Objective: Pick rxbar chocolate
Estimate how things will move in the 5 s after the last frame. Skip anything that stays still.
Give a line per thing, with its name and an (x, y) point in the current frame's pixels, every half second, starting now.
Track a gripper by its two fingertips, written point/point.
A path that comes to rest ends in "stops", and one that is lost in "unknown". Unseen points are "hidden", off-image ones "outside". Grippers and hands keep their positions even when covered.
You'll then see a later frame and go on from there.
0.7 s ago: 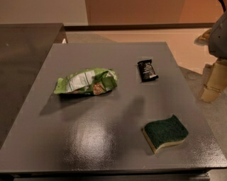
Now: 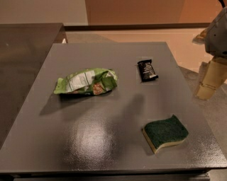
black rxbar chocolate bar: (148, 71) (148, 71) (148, 71) (148, 71) (148, 71) (147, 71) (147, 72) (147, 71) (146, 69) (145, 65) (147, 55)
robot gripper: (199, 97)/(194, 41) (179, 90)/(186, 43) (160, 83)/(177, 45) (150, 83)/(166, 50) (146, 84)/(160, 53) (145, 83)/(156, 57) (144, 82)/(153, 61) (144, 79)/(150, 64) (146, 74)/(149, 63) (149, 68)/(149, 61) (151, 59)/(151, 52)

